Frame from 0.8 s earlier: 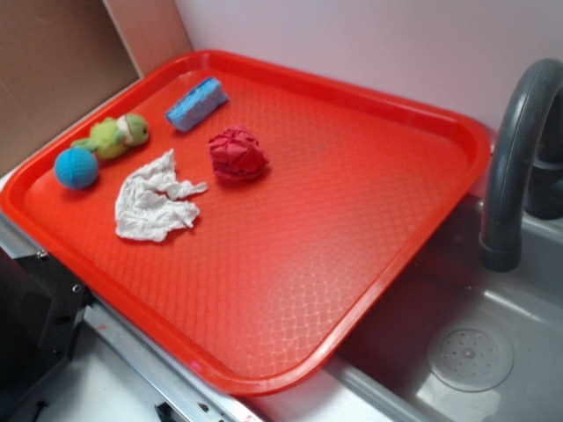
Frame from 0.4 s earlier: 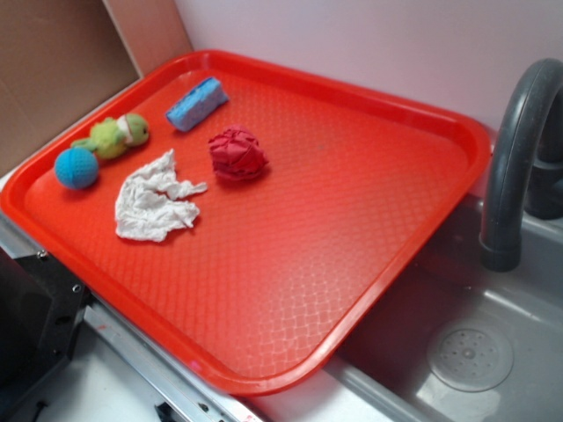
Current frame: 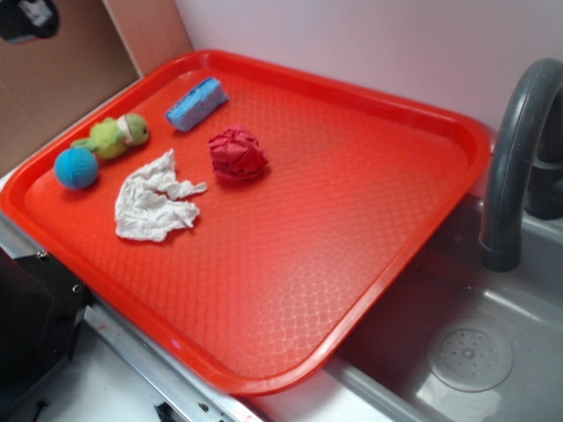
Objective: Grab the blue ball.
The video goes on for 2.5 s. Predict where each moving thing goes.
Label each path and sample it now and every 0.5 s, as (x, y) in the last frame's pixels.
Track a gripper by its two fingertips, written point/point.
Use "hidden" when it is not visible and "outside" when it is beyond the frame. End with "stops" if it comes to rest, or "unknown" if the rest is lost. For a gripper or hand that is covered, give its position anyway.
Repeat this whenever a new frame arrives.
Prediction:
black robot gripper: (0, 46)/(23, 33) (12, 95)/(68, 83) (21, 137)/(82, 128) (42, 168)/(98, 161) (54, 178)/(100, 171) (55, 180)/(89, 175)

